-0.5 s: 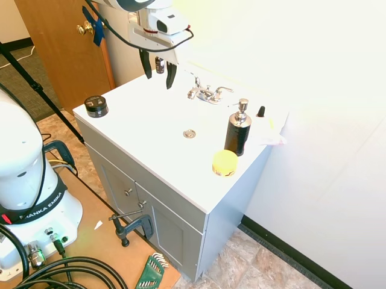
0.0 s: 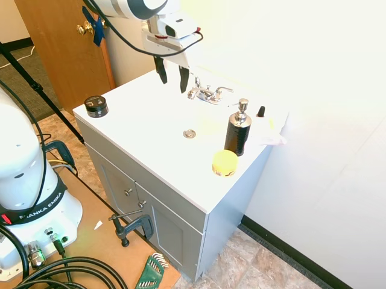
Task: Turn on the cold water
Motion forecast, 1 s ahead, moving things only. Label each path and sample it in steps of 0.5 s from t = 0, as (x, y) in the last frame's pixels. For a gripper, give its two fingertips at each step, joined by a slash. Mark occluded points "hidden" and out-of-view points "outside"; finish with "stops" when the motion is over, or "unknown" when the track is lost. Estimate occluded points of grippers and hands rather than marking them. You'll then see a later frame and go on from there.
robot gripper: (165, 84)/(182, 93) (220, 88)/(235, 93) (235, 87)/(249, 92)

